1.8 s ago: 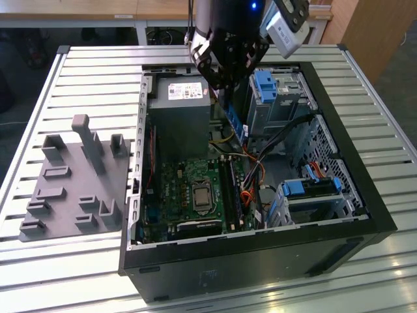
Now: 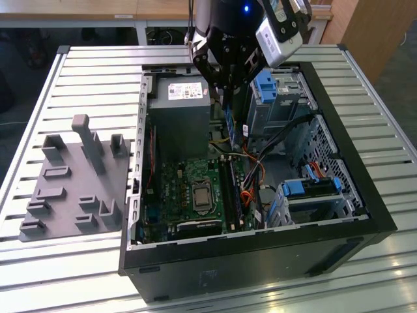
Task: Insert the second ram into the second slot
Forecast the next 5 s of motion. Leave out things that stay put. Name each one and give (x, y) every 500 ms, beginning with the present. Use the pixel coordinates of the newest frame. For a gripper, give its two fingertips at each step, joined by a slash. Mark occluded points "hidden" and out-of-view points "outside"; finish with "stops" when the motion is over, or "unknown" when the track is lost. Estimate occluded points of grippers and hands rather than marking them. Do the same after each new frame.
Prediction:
blue RAM stick: (227, 108) (227, 110) (227, 110) (227, 111) (227, 112) (227, 112) (227, 113) (227, 114) stops

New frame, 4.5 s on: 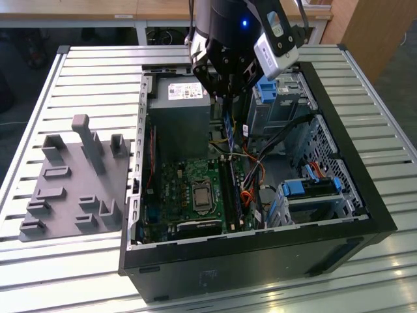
blue RAM stick: (227, 116) (227, 117) (226, 119) (226, 121) (226, 122) (226, 123) (226, 124) (226, 125) stops
black robot gripper: (224, 118)/(230, 117) (224, 119)/(230, 118) (224, 121)/(230, 121) (223, 123)/(229, 122) (223, 124)/(229, 123) (223, 125)/(229, 124) (223, 126)/(229, 125) (223, 127)/(229, 126) stops

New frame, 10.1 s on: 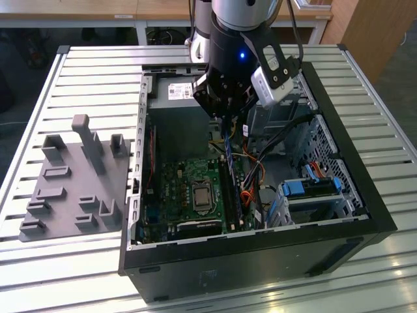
blue RAM stick: (226, 136) (226, 137) (226, 137) (226, 138) (226, 138) (226, 139) (226, 140) (226, 142) (226, 143) stops
black robot gripper: (223, 138)/(229, 137) (223, 139)/(229, 138) (223, 139)/(229, 138) (223, 140)/(229, 139) (223, 140)/(229, 139) (223, 141)/(229, 140) (223, 142)/(229, 141) (223, 143)/(229, 142) (223, 144)/(229, 143) stops

